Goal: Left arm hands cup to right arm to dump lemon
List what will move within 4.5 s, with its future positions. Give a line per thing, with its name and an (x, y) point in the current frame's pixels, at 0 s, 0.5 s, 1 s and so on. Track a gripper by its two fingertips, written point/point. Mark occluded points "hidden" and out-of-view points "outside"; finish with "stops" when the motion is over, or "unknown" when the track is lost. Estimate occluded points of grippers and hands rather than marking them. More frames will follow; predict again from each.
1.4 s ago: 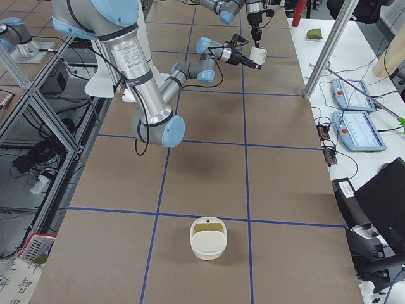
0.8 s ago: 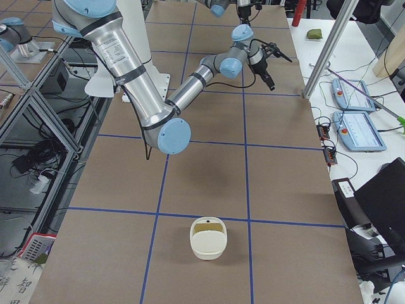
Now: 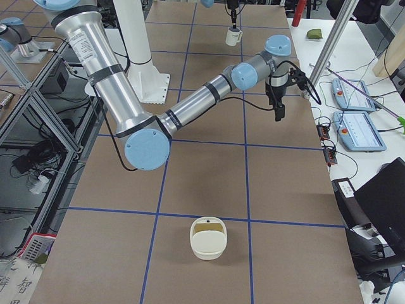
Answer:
robot's left gripper: (233, 29)/(233, 30) (228, 27)/(228, 27) (229, 27)/(229, 27) (230, 27)/(229, 29) (232, 15)/(230, 20) outside/(232, 0) outside stops
robot's right gripper: (272, 109)/(279, 125) (275, 138)/(282, 157) (269, 154)/(277, 173) (267, 158)/(275, 177) (267, 160)/(275, 179) (266, 173)/(274, 193) (254, 188)/(261, 209) (247, 194)/(252, 215) (247, 189)/(253, 210) (247, 189)/(253, 209)

